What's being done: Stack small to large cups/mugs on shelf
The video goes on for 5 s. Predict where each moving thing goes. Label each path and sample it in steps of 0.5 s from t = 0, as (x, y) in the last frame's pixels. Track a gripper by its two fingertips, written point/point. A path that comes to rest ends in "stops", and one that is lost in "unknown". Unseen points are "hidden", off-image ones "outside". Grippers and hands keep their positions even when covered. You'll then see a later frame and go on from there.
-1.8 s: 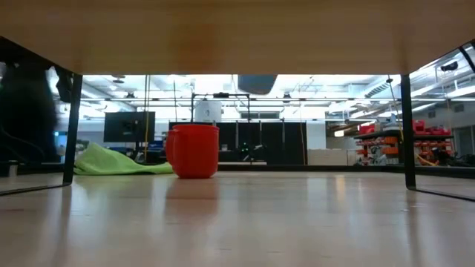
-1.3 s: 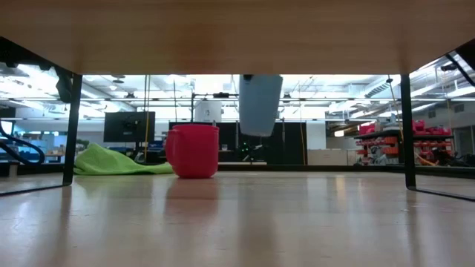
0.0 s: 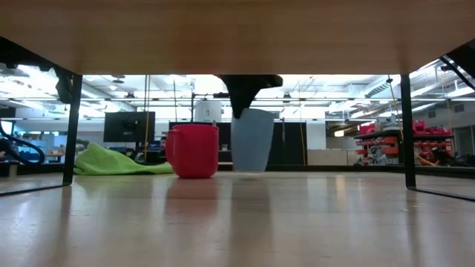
light blue cup: (252, 139) (241, 144) (250, 144) (251, 145) (249, 145) stops
left gripper: (63, 102)/(68, 103) (63, 102)/(68, 103) (63, 102)/(68, 103) (63, 102)/(68, 103) (63, 102)/(68, 103) (63, 102)/(68, 103) outside outside outside outside (233, 92)/(236, 89)

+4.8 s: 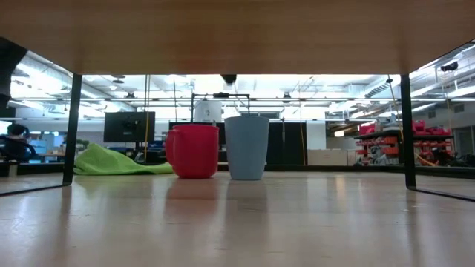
light blue cup: (246, 147) (246, 147) (246, 147) (245, 147) (244, 148) (244, 148) (244, 148) (244, 148) (236, 137) (241, 95) (249, 57)
left gripper: (229, 85)/(232, 82) (239, 102)/(243, 98) (241, 104)/(248, 100) (241, 105)/(247, 102) (241, 107)/(247, 104) (240, 118)/(244, 115) (239, 131)/(241, 128) (237, 136)/(238, 133) (229, 125)/(231, 122) outside outside

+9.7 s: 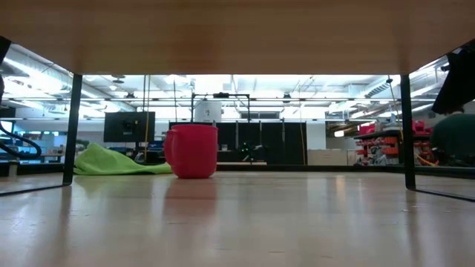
left gripper: outside outside outside outside outside (185, 116)/(183, 113) (195, 116)/(194, 113) (195, 128)/(194, 125) (193, 136)/(193, 134) (194, 140)/(194, 138) (193, 136)/(193, 134)

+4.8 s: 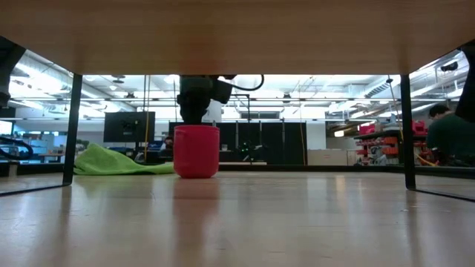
red mug: (196, 151) (197, 130) (197, 109) hidden hidden hidden hidden hidden hidden hidden hidden
left gripper: (193, 145)/(193, 143) (194, 123)/(194, 121) (194, 100)/(194, 98) outside outside outside outside outside outside outside outside

